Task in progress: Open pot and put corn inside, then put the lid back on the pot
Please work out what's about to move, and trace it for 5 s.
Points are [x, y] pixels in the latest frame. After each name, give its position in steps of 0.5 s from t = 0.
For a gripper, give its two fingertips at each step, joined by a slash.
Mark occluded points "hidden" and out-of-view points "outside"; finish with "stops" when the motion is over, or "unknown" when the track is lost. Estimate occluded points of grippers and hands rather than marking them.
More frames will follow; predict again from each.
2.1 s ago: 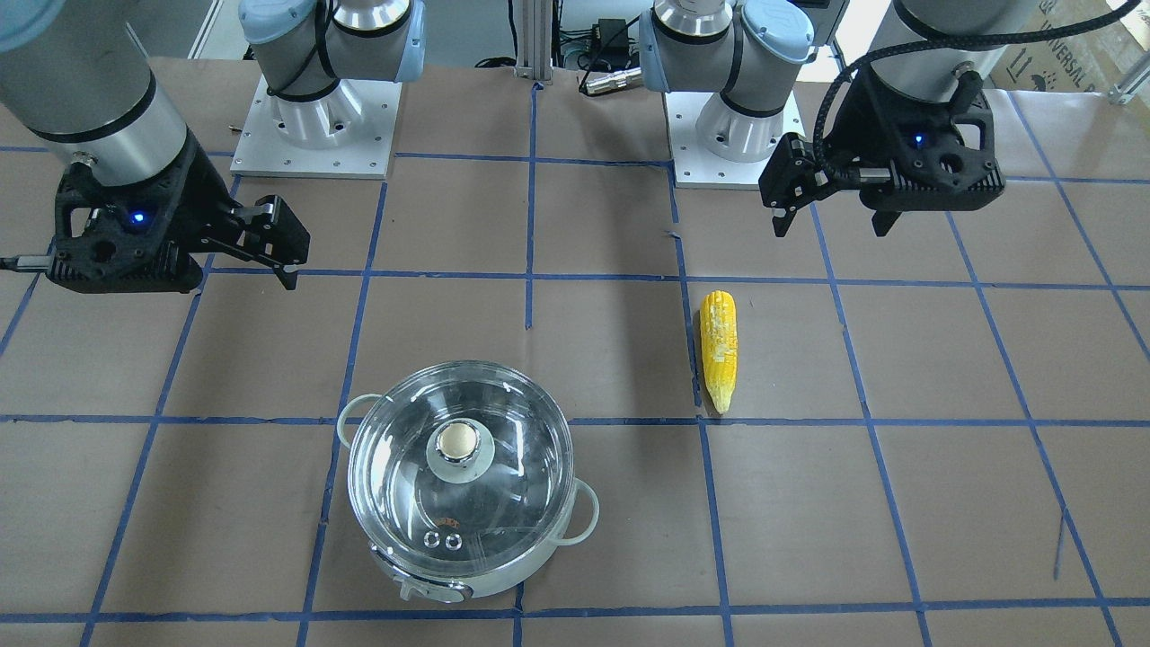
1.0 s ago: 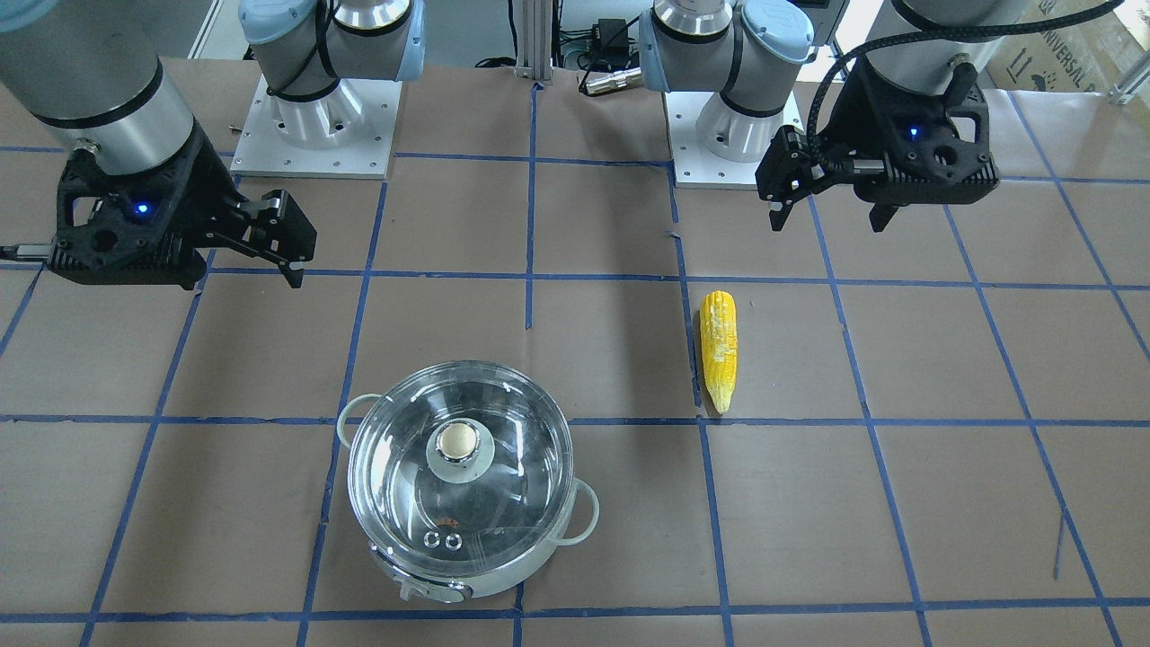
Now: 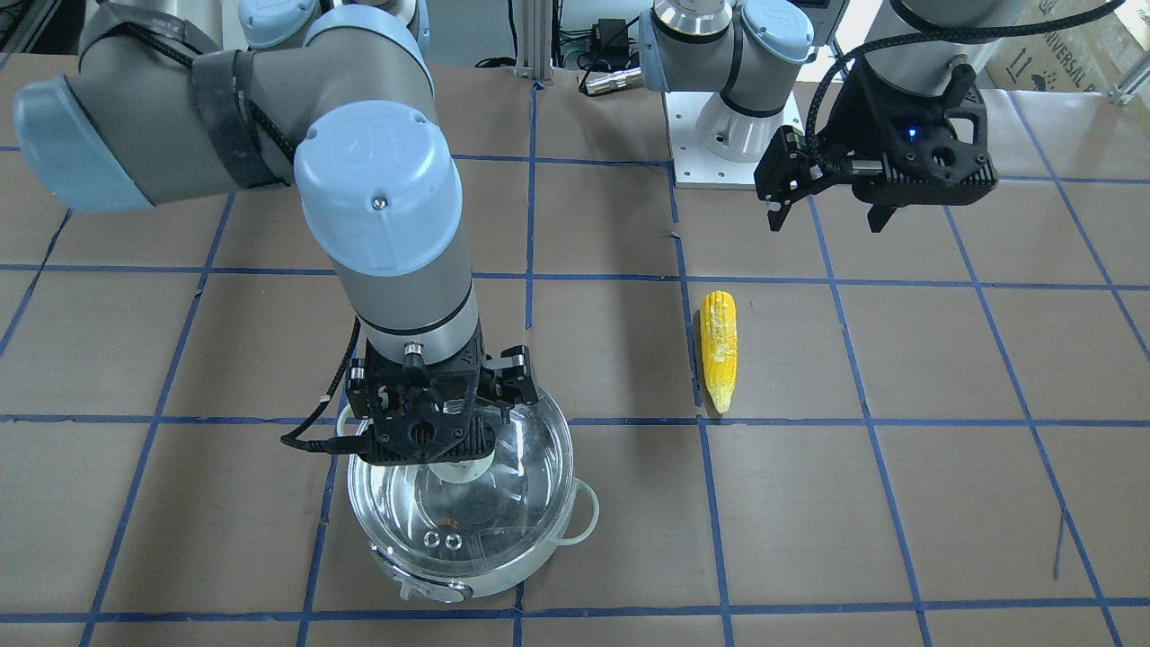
glass pot lid: [460, 464] [460, 464] [460, 464] [457, 464] [448, 458] [402, 422] [353, 382] [293, 334] [253, 299] [255, 293] [258, 288]
robot's left gripper: [868, 226]/[777, 226] [869, 227]/[778, 227] [869, 228]/[778, 228] [869, 228]/[778, 228] [869, 228]/[778, 228] [869, 227]/[778, 227] [867, 228]/[776, 227] [833, 275]/[752, 274] [797, 312]/[730, 310] [765, 323]/[705, 321] [756, 327]/[698, 325]
robot's right gripper: [502, 415]/[410, 422] [507, 442]/[421, 450] [504, 444]/[421, 451] [500, 447]/[427, 454] [474, 448]/[429, 452] [455, 417]/[405, 421] [362, 348]/[303, 349] [264, 299]/[204, 295] [272, 278]/[216, 274] [280, 268]/[225, 264] [279, 265]/[225, 261]

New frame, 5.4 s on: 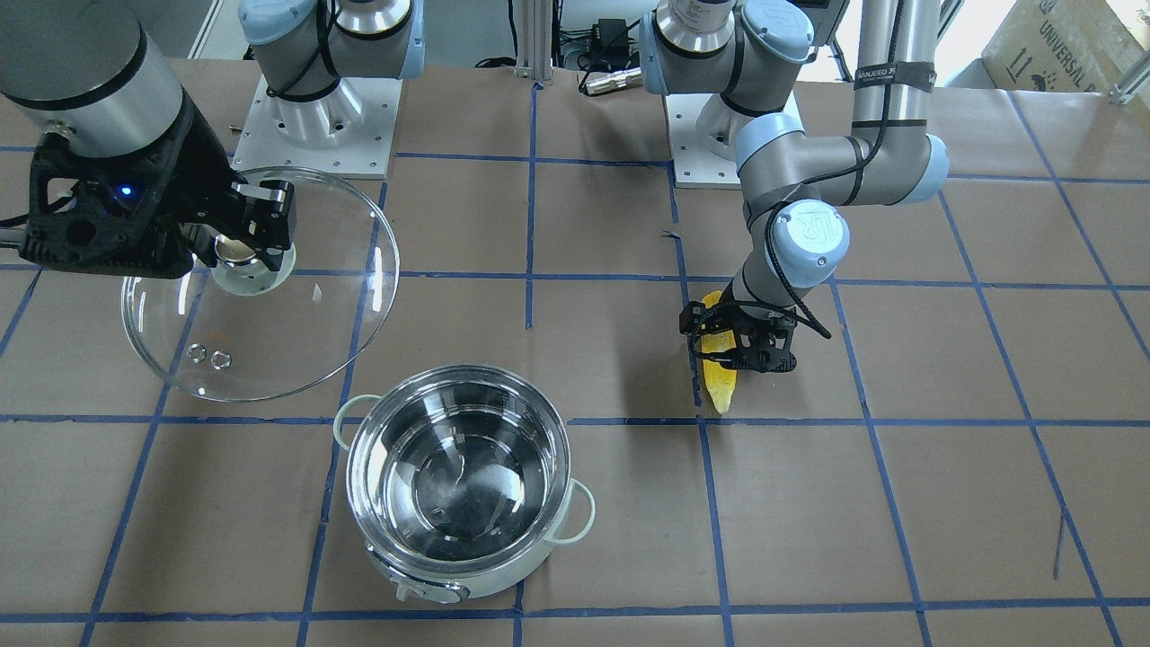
glass pot lid: [261, 284] [259, 284] [259, 284] [259, 284] [259, 284] [259, 284] [259, 284] [258, 284] [256, 286] [261, 287] [294, 309]
yellow corn cob: [719, 350] [724, 354] [689, 374] [650, 397] [569, 433] [503, 469] [504, 480] [500, 484] [487, 478] stops
robot's left gripper: [751, 338]/[694, 336] [734, 342]/[709, 341] [739, 355]/[722, 354] [698, 369]/[679, 368] [568, 400]/[546, 400] [511, 437]/[489, 437] [509, 450]/[491, 450] [545, 451]/[478, 453] [605, 424]/[520, 421] [758, 326]/[671, 316] [827, 234]/[740, 230]
robot's right gripper: [278, 265]/[224, 261] [276, 265]/[222, 261] [276, 265]/[222, 261] [276, 265]/[222, 261] [276, 263]/[222, 260] [276, 263]/[222, 260] [277, 263]/[222, 260] [277, 264]/[223, 260] [275, 264]/[221, 260] [270, 264]/[215, 260] [314, 273]/[259, 271]

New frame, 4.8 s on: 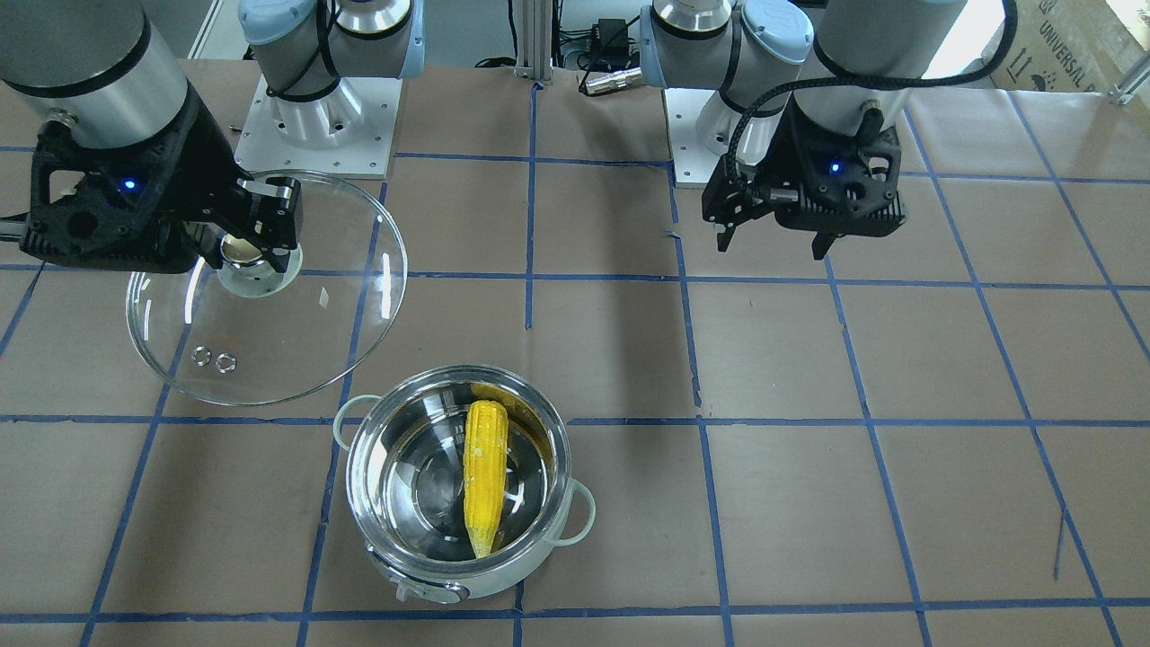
glass pot lid: [266, 288] [339, 344] [411, 400] [465, 443] [462, 446] [460, 449] [460, 453] [460, 461] stops
robot's left gripper: [812, 255]/[725, 248] [825, 229]/[738, 224] stops
robot's right gripper: [286, 265]/[231, 262] [387, 315]/[333, 313] [465, 400]/[415, 403] [488, 427]/[441, 431] [481, 438]/[435, 441] [480, 443]/[434, 445] [480, 448]/[434, 450] [480, 455]/[434, 458] [490, 460]/[421, 464] [455, 433]/[367, 435] [276, 333]/[167, 327]

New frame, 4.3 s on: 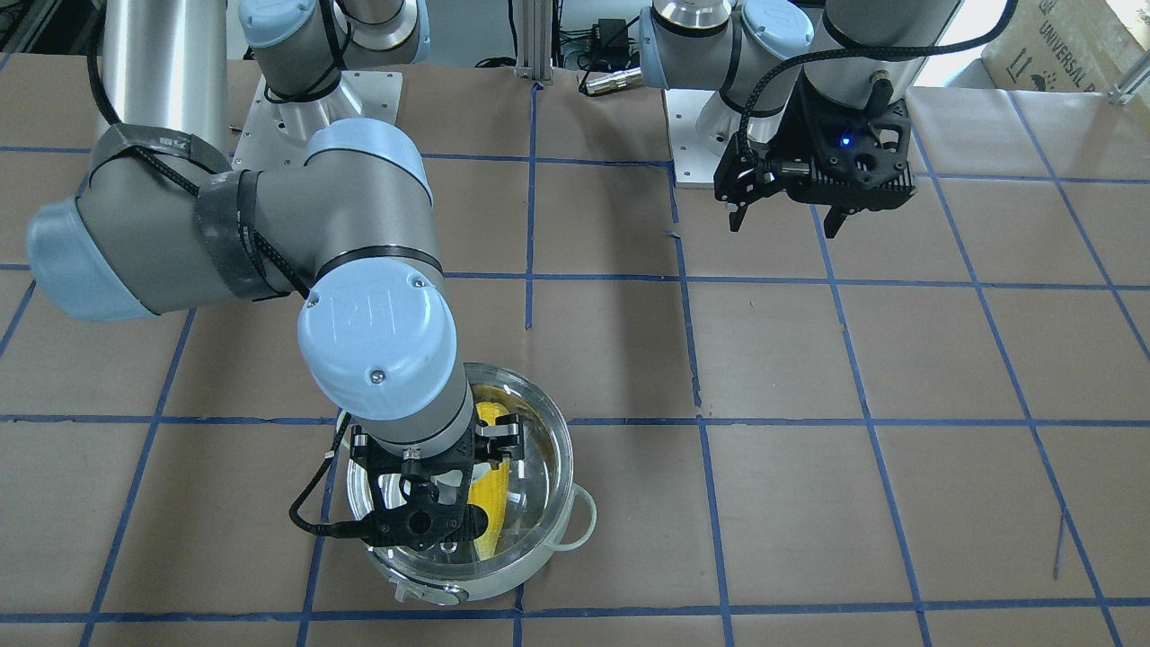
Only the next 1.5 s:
robot's right gripper: [485, 456]/[411, 461] [369, 378]/[265, 375] [243, 292]/[137, 286] [268, 258]/[172, 252]

